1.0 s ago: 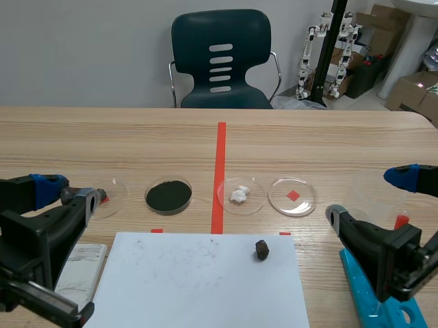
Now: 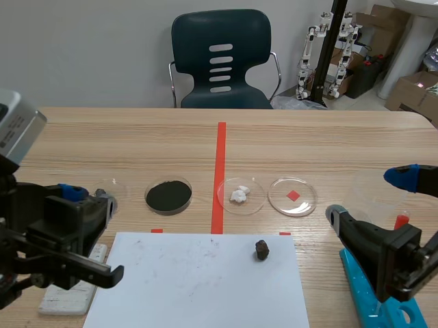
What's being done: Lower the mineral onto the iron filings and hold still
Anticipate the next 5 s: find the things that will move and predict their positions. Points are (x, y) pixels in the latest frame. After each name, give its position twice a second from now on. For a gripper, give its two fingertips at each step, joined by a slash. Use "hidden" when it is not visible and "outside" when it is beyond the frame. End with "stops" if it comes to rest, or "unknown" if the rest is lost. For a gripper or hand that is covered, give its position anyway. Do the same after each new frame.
dark brown mineral: (94, 201) hidden hidden hidden hidden (170, 197) (170, 197) hidden hidden hidden hidden
robot's left gripper: (76, 213)/(92, 217) (136, 228)/(147, 229) (172, 184)/(181, 183) (174, 173)/(183, 173) (168, 187)/(177, 186) (163, 192)/(172, 191) (163, 192)/(172, 191) (161, 163)/(170, 162) (136, 100)/(148, 100) (134, 179)/(150, 187) (133, 214)/(148, 223)

